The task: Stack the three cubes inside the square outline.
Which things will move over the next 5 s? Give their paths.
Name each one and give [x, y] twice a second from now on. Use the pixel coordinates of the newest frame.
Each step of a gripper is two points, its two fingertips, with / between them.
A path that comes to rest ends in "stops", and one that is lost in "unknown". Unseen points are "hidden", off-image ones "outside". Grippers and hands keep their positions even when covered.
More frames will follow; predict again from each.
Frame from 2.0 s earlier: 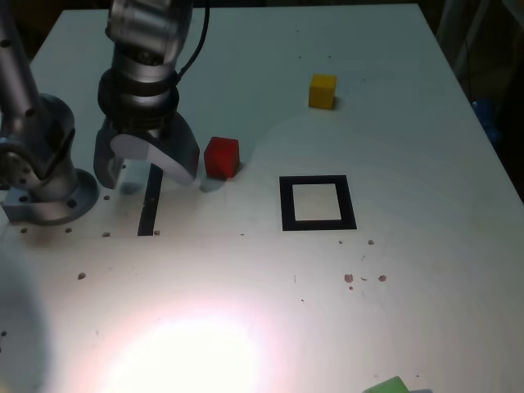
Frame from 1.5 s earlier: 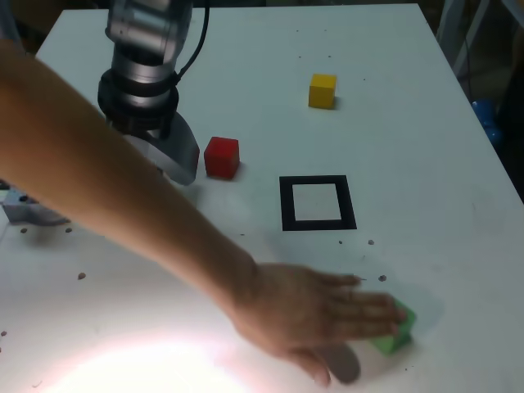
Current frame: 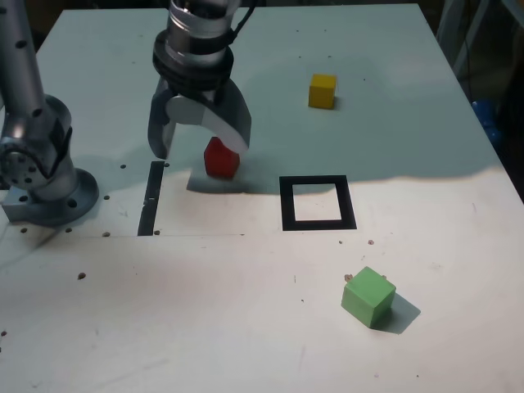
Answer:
red cube: [222, 158] [222, 158] [221, 159] [215, 160] [249, 154] [293, 168] [306, 183] [312, 193] stops
gripper: [239, 163]/[170, 146] [252, 172]/[196, 157] [219, 168]/[200, 164] [220, 168]/[201, 164] [257, 163]/[237, 159] [303, 176]/[281, 171] [312, 192]/[291, 187] [359, 208]/[293, 192] [352, 170]/[286, 157] [353, 110]/[290, 96] [342, 97]/[288, 79]

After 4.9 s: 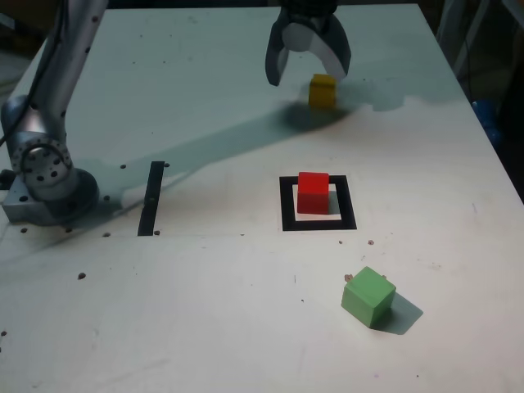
yellow cube: [323, 91] [323, 91] [314, 91] [305, 92] [306, 93] [308, 120] [308, 144] [310, 161] [314, 167] [320, 170] [320, 170]
gripper: [341, 96]/[285, 79] [336, 108]/[295, 91] [313, 101]/[295, 93] [312, 104]/[294, 96] [315, 106]/[296, 99] [315, 136]/[292, 129] [316, 161]/[292, 154] [318, 178]/[294, 170] [353, 191]/[296, 172] [360, 195]/[291, 171] [391, 170]/[314, 146]

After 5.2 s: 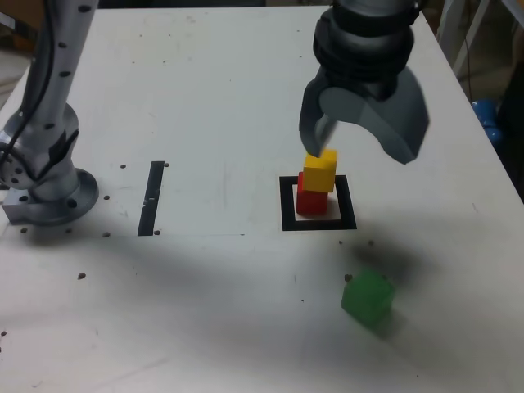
green cube: [368, 297] [368, 297] [368, 297] [368, 297] [368, 297] [362, 270] [352, 226] [338, 176] [317, 134] [315, 136] [318, 142]
gripper: [410, 174]/[330, 144] [418, 243]/[344, 188] [409, 294]/[341, 233] [398, 335]/[338, 275] [367, 321]/[343, 297] [363, 314]/[343, 295] [364, 295]/[343, 277] [347, 191]/[324, 179] [326, 150]/[303, 141] [323, 155]/[299, 147] [366, 172]/[293, 145]

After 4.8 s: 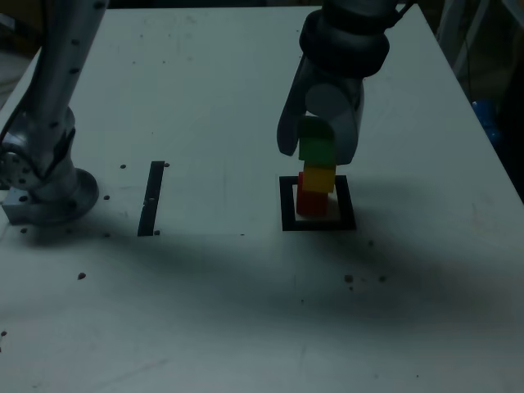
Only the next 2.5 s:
gripper: [363, 169]/[297, 146] [364, 167]/[292, 141] [302, 128]/[228, 106] [234, 167]/[162, 147] [201, 200]/[131, 179] [193, 206]/[124, 185]

